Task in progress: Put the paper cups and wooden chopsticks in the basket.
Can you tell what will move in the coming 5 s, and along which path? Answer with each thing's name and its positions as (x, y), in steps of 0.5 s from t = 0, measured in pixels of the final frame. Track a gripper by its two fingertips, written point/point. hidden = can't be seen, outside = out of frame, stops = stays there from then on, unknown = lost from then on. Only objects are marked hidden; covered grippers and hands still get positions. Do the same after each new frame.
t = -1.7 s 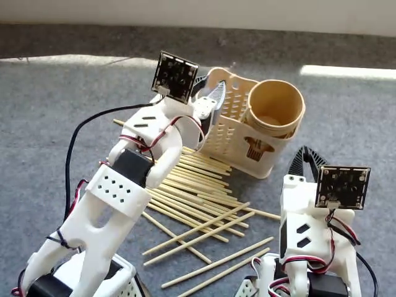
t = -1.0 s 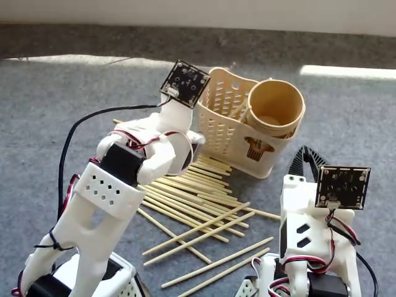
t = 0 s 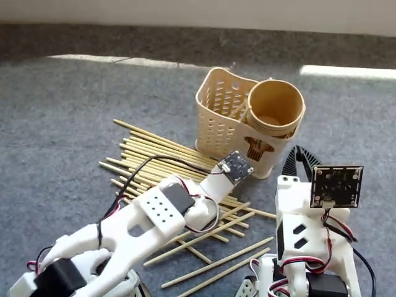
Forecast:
wooden chopstick: (196, 229) (196, 226) (196, 223) (194, 215) (195, 183) (195, 150) (211, 98) (229, 68) (230, 98) (232, 118) (232, 122)
left gripper: (201, 218)/(210, 227) (202, 217)/(209, 224) (203, 216)/(208, 221) (202, 209)/(206, 213) (203, 175)/(209, 179) (204, 140)/(211, 145) (209, 88)/(219, 92) (228, 56)/(238, 59) (228, 56)/(241, 62) (223, 67)/(236, 73) (188, 104)/(202, 109)

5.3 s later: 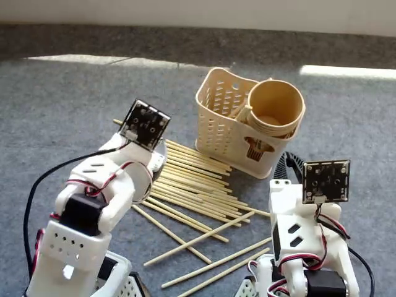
wooden chopstick: (199, 239) (199, 239) (199, 239) (199, 239) (199, 239) (199, 239) (199, 236) (198, 234) (199, 234) (207, 241) (223, 248)
left gripper: (149, 138)/(163, 141) (91, 168)/(105, 168) stops
right gripper: (284, 153)/(288, 152) (235, 172)/(239, 170) (220, 202)/(228, 199) (223, 214)/(237, 213) (225, 219)/(240, 218) (225, 223)/(240, 223) (223, 222)/(237, 223) (222, 220)/(236, 221) (224, 216)/(236, 218) (228, 213)/(236, 216) (228, 212)/(235, 213)

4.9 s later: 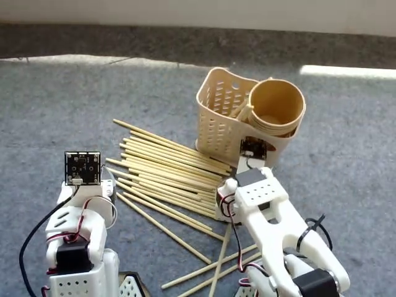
wooden chopstick: (224, 248) (222, 247) (217, 240) (212, 216) (210, 166) (233, 115) (277, 65) (254, 64) (235, 119) stops
left gripper: (90, 165)/(105, 165) (90, 165)/(105, 165) (90, 165)/(105, 165) (90, 165)/(105, 165) (90, 165)/(105, 165) (90, 165)/(105, 165) (90, 165)/(105, 165) (90, 165)/(105, 165) (90, 165)/(105, 165) (80, 164)/(94, 164) (61, 165)/(75, 163)
right gripper: (229, 212)/(235, 214) (226, 209)/(232, 210) (223, 196)/(229, 197) (222, 174)/(228, 175) (219, 132)/(227, 132) (246, 93)/(255, 93) (295, 58)/(306, 59) (269, 48)/(279, 50) (243, 62)/(258, 57) (205, 127)/(221, 119) (187, 195)/(198, 184)

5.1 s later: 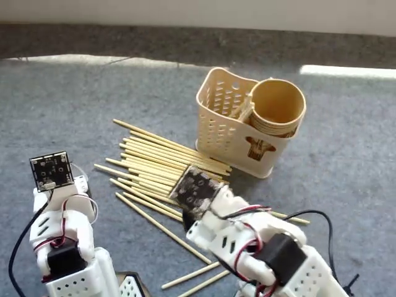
wooden chopstick: (218, 262) (218, 262) (218, 262) (218, 262) (217, 260) (218, 258) (213, 252) (204, 219) (197, 158) (209, 84) (229, 51)
wooden chopstick: (217, 277) (217, 277) (217, 277) (217, 277) (217, 278) (216, 280) (214, 284) (209, 270) (209, 267) stops
right gripper: (184, 209)/(194, 197) (192, 249)/(197, 236) (207, 267)/(209, 254) (213, 267)/(215, 254) (216, 264)/(218, 254) (217, 261)/(218, 254) (211, 255)/(213, 249) (202, 222)/(205, 217) (195, 162)/(201, 159) (206, 86)/(214, 85) (224, 47)/(234, 48)

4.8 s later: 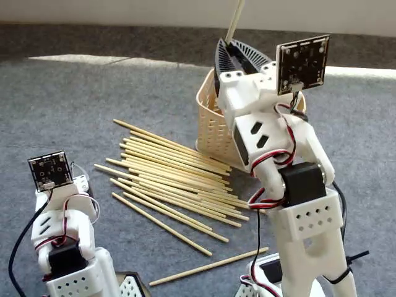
wooden chopstick: (226, 46) (234, 58) (226, 77) (219, 96) (217, 100) stops
right gripper: (222, 40)/(231, 41) (228, 56)/(238, 59) (222, 90)/(234, 88) (216, 124)/(231, 118) (195, 202)/(205, 191) (194, 231)/(201, 219) (198, 245)/(203, 232) (201, 254)/(206, 241) (199, 245)/(205, 233) (184, 239)/(190, 227) (166, 230)/(172, 219)

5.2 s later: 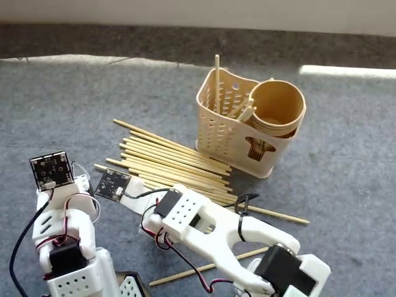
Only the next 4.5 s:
wooden chopstick: (161, 224) (161, 224) (161, 224) (165, 222) (171, 223) (176, 211) (183, 180) (197, 128) (217, 80) (220, 66)
wooden chopstick: (176, 217) (176, 217) (177, 218) (178, 219) (182, 222) (185, 214) (192, 186) (204, 136) (220, 87) (224, 74)
right gripper: (158, 226)/(165, 215) (158, 225)/(165, 214) (158, 226)/(164, 214) (163, 224)/(169, 214) (168, 223)/(173, 215) (172, 212)/(178, 204) (180, 181)/(190, 176) (193, 128)/(205, 125) (211, 78)/(227, 76) (216, 66)/(231, 64)

